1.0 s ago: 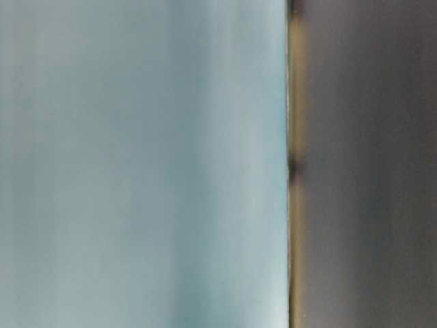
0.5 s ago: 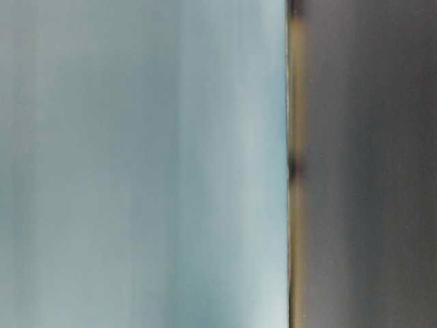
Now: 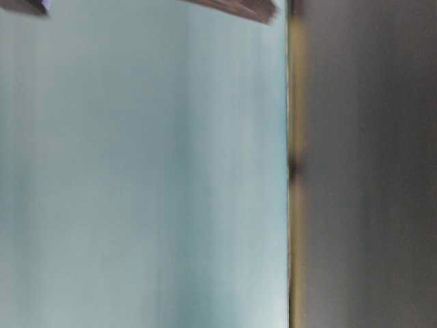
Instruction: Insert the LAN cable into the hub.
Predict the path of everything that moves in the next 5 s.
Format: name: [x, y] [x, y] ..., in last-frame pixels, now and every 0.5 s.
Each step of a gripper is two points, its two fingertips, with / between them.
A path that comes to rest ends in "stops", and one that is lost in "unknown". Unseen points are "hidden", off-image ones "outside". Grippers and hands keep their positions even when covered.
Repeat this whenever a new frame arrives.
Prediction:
grey USB hub: hidden hidden hidden hidden hidden [416, 272] [372, 292] [373, 292] [378, 290] [361, 275] [364, 268]
left gripper: outside outside [425, 307]/[436, 321] [433, 309]/[436, 324] [434, 297]/[436, 319] [396, 306]/[421, 313] [347, 325]/[372, 327] [348, 324]/[373, 327] [353, 321]/[376, 327] [340, 300]/[367, 314] [346, 291]/[374, 306]
right gripper: [267, 20]/[275, 10] [263, 44]/[273, 32] [258, 67]/[270, 54] [259, 69]/[272, 55] [267, 61]/[280, 46] [316, 67]/[335, 53] [403, 107]/[425, 95] [436, 108]/[436, 86] [436, 117]/[436, 97] [416, 136]/[431, 132] [402, 149]/[422, 151]

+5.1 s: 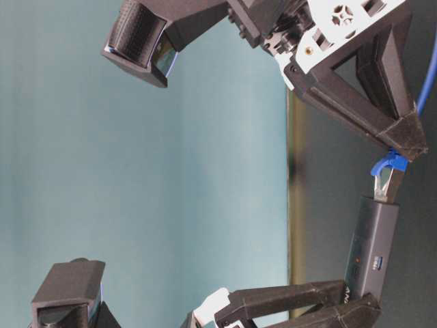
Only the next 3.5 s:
grey USB hub: [367, 267] [367, 266] [366, 261] [366, 257] [369, 254] [384, 262] [376, 270] [359, 272]
blue LAN cable: [407, 138] [409, 138] [412, 144] [415, 149] [417, 155] [415, 159] [411, 166] [406, 171]
left gripper: [348, 290]/[376, 305] [348, 287]/[376, 303] [347, 277]/[374, 293] [345, 267]/[372, 284] [348, 262]/[374, 278] [367, 272]/[393, 290] [367, 262]/[394, 279] [359, 234]/[386, 248]
right gripper: [400, 151]/[420, 154] [403, 150]/[423, 152] [410, 147]/[428, 149] [417, 144]/[432, 145] [421, 143]/[436, 144] [419, 148]/[435, 152] [407, 166]/[428, 171] [403, 174]/[423, 178]

